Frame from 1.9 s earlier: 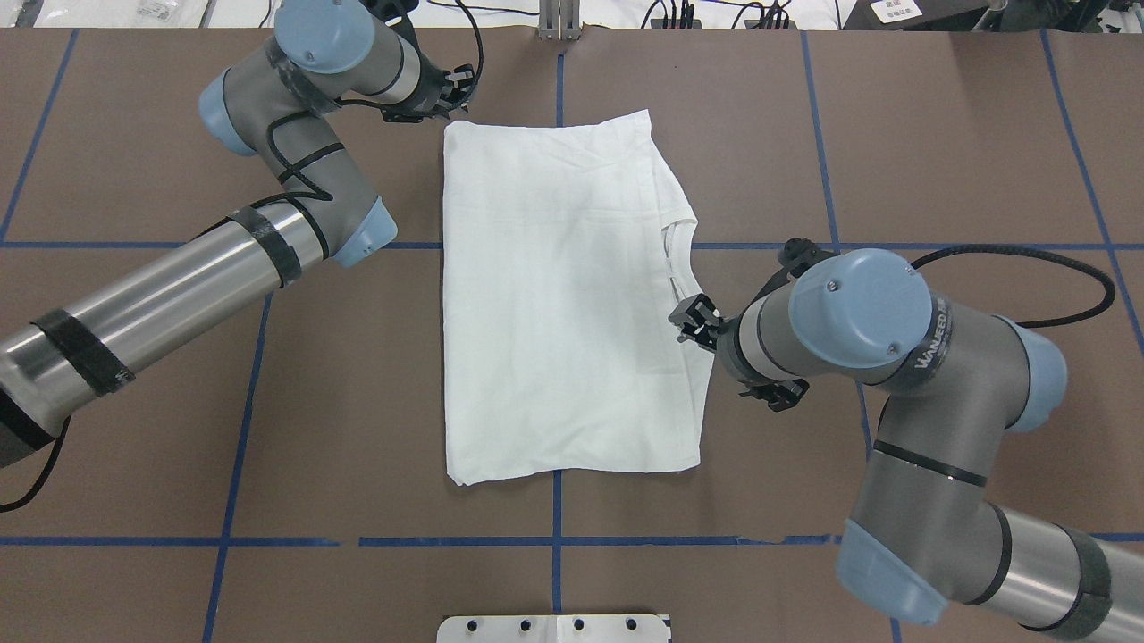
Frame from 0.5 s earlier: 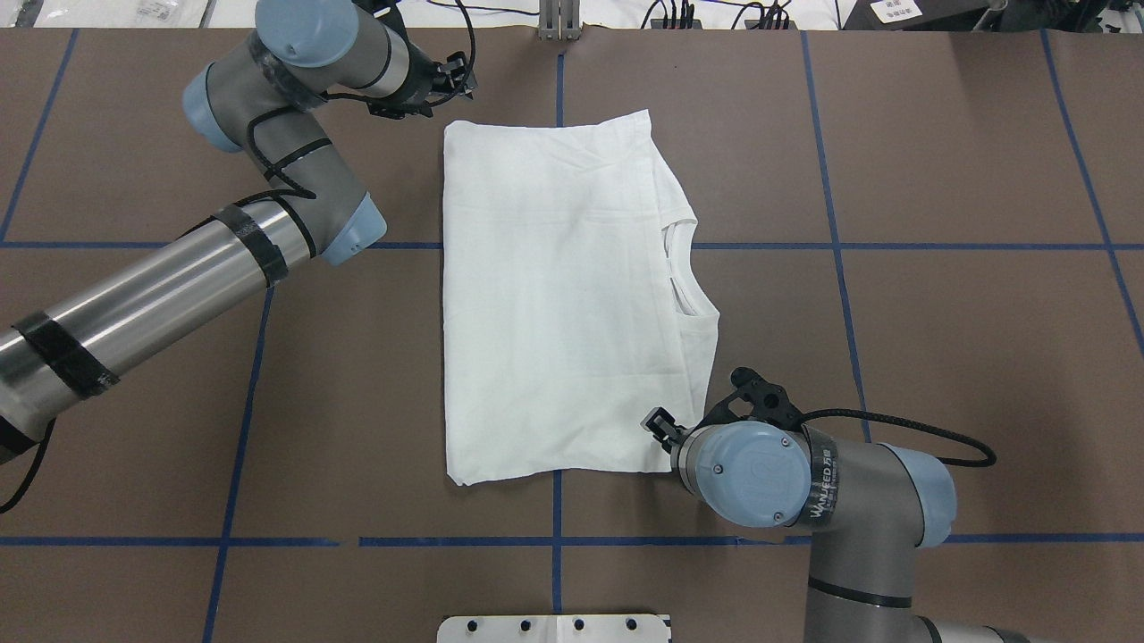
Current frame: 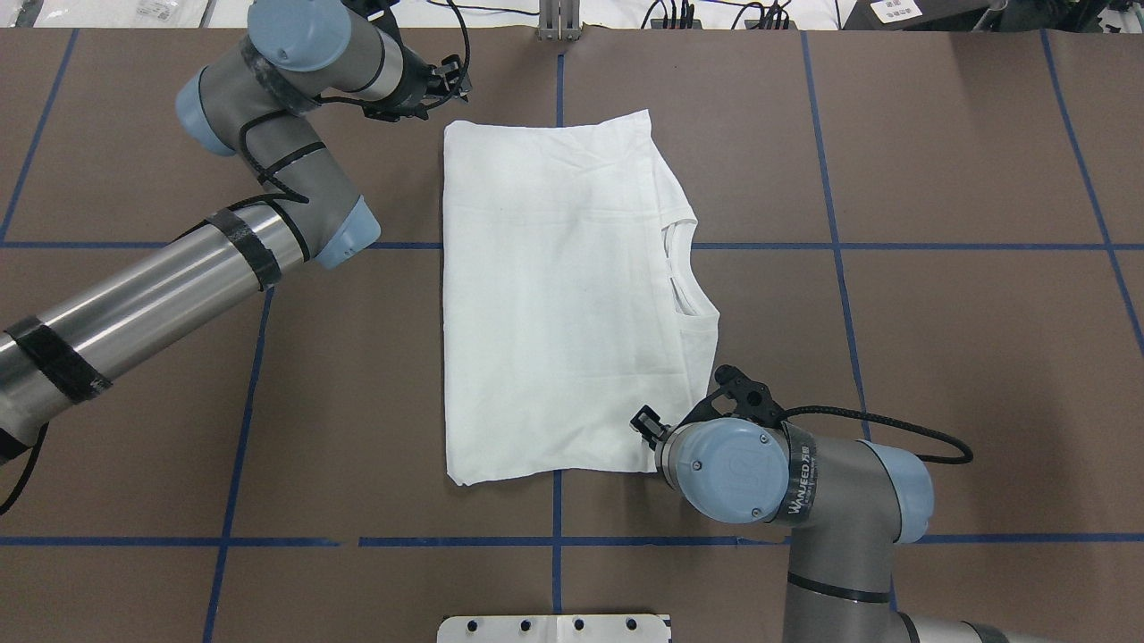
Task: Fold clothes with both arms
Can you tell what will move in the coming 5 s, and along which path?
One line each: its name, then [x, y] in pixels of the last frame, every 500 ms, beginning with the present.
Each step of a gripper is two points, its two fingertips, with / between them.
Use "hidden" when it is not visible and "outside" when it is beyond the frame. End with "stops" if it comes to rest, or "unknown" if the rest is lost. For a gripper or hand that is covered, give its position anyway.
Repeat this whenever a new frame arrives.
white T-shirt: [572, 300] [572, 300] [572, 300] [572, 306] [573, 314] [576, 317] [577, 318] [577, 319] [577, 320] [578, 326] [580, 339]
robot's left gripper: [428, 113]/[464, 99] [425, 115]/[461, 100] [426, 121]/[462, 107] [428, 219]/[463, 199] [414, 385]/[452, 360] [431, 493]/[470, 467] [434, 497]/[468, 475] [433, 492]/[464, 472] [435, 491]/[462, 474] [444, 487]/[455, 480] [459, 483]/[459, 483]
robot's right gripper: [652, 433]/[693, 471] [662, 440]/[675, 453] [663, 441]/[666, 444] [659, 451]/[663, 455] [659, 459]/[663, 463] [660, 460]/[664, 464] [660, 463]/[664, 466] [660, 464]/[664, 468] [659, 463]/[663, 467] [658, 464]/[662, 468] [656, 474]/[660, 478]

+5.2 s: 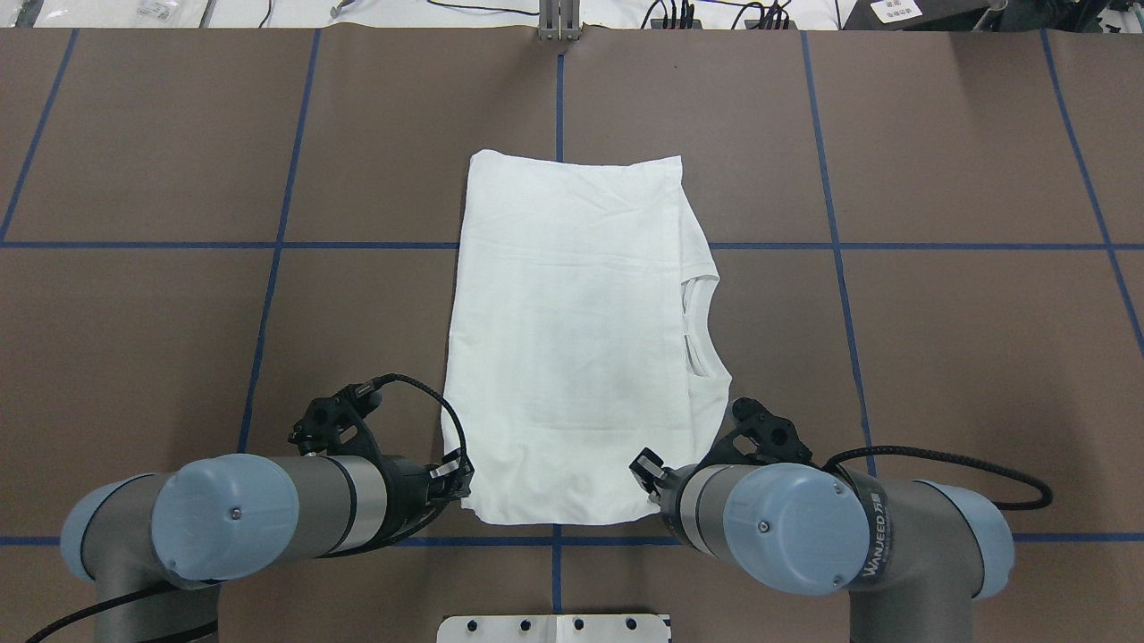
white T-shirt: [581, 345] [585, 328] [590, 311] [591, 295] [590, 280] [595, 271] stops
robot's left gripper: [464, 486]/[464, 486] [467, 482]/[468, 482] [487, 332]/[488, 332] [480, 224]/[480, 224] [474, 189]/[475, 188] [427, 160]/[464, 142] [379, 154]/[429, 139] [222, 129]/[277, 141] outside/[54, 150] outside outside
robot's right gripper: [657, 493]/[662, 497] [667, 483]/[672, 488] [687, 338]/[691, 343] [680, 246]/[683, 251] [666, 188]/[669, 192] [698, 132]/[732, 157] [788, 96]/[845, 124] [984, 131]/[1047, 144] outside outside outside

